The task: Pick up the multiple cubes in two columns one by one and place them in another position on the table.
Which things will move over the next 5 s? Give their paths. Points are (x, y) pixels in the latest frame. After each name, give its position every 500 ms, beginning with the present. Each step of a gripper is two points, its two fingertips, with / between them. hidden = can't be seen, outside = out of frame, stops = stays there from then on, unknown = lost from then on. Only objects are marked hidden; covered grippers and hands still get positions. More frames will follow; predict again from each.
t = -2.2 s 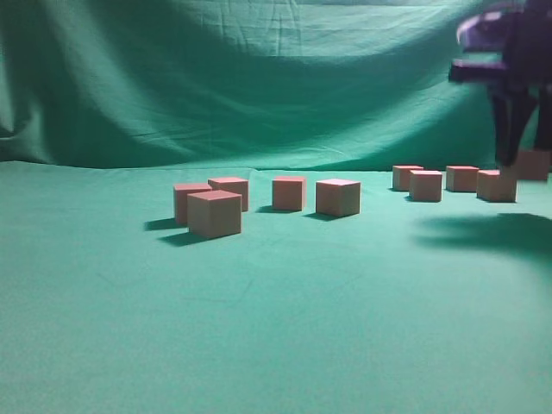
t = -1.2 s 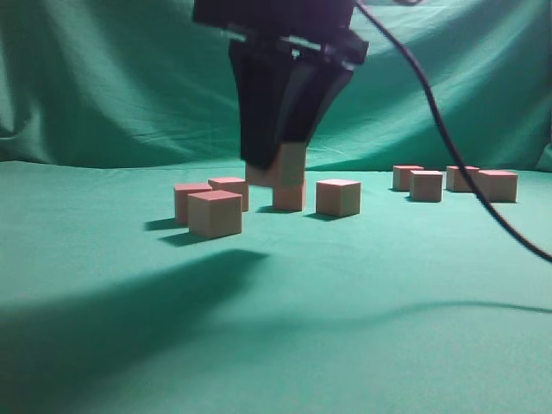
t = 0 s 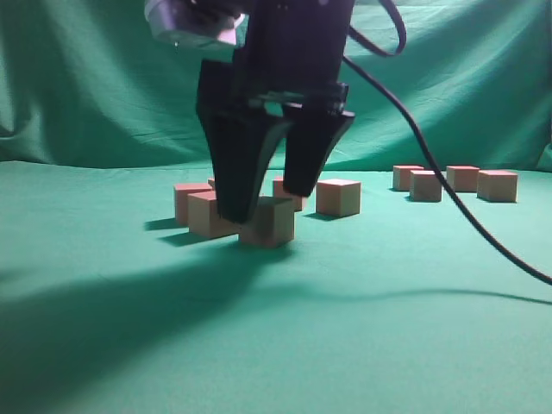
pink cube: (425, 185) (425, 185) (425, 185) (425, 185) (437, 152) (458, 91) (479, 31) (440, 51) (349, 118) (331, 196) (326, 229)
black robot gripper: (235, 220)/(297, 194) (301, 110)/(367, 92) (375, 71)/(439, 66) (401, 125)/(460, 126) (411, 135)/(464, 134) (434, 81)/(482, 79) (458, 27)/(500, 23) (416, 42)/(463, 42) (321, 108)/(376, 106) (304, 186)/(356, 184) (293, 227)/(362, 229)

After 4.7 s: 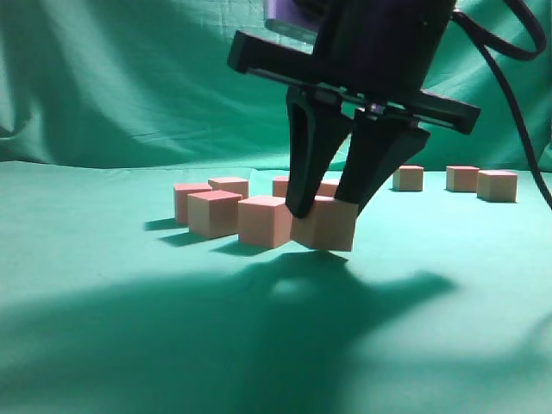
pink cube: (497, 185) (497, 185) (497, 185) (497, 185) (497, 185) (497, 185) (496, 134) (500, 71) (424, 68) (301, 136) (313, 204)
black robot gripper: (298, 214)/(348, 212) (290, 235)/(369, 238) (275, 136)/(380, 151) (395, 57)/(465, 56) (465, 119)/(534, 118) (455, 181)/(519, 180) (467, 134)/(516, 132) (480, 73)/(519, 70) (400, 71)/(446, 63) (273, 140)/(328, 127) (287, 211)/(338, 194)

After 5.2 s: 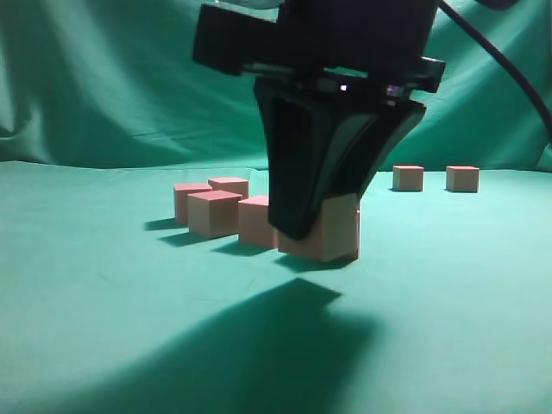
pink cube: (317, 226) (319, 243) (318, 256) stops
pink cube: (408, 178) (408, 178) (408, 178) (408, 178) (408, 178) (408, 178) (408, 178) (405, 178) (401, 178) (401, 107) hidden
black robot gripper: (292, 234)/(342, 215) (292, 251)/(342, 230) (282, 263)/(354, 232) (260, 153)/(353, 132) (241, 28)/(332, 29) outside (382, 133)/(442, 137) (378, 165)/(424, 166) (385, 176)/(415, 174) (387, 105)/(416, 103) outside

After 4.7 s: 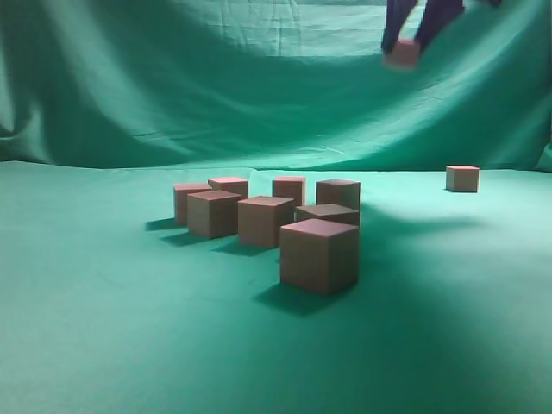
pink cube: (402, 54) hidden (256, 0) (214, 115) (202, 214) (219, 252) (218, 252) (219, 258) (220, 263) stops
black robot gripper: (387, 52)/(417, 51) outside outside (159, 185)/(217, 162) (175, 218)/(229, 193) (195, 260)/(244, 231) (190, 263)/(244, 230) (174, 275)/(247, 228) (147, 248)/(237, 206) outside outside

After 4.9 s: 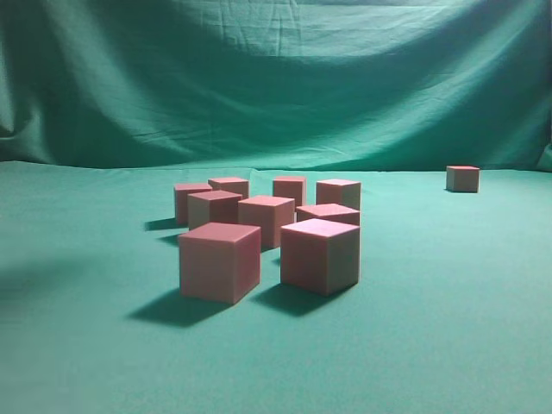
pink cube: (462, 179) (462, 179) (462, 179) (462, 179) hidden hidden hidden (107, 155) (128, 229) (142, 242) (150, 248)
black robot gripper: outside (465, 103)/(533, 102) (450, 135)/(512, 136) (433, 171)/(488, 175) outside outside outside (58, 141)/(125, 129) (83, 220)/(146, 203) (69, 212)/(162, 198) (39, 188)/(175, 179)

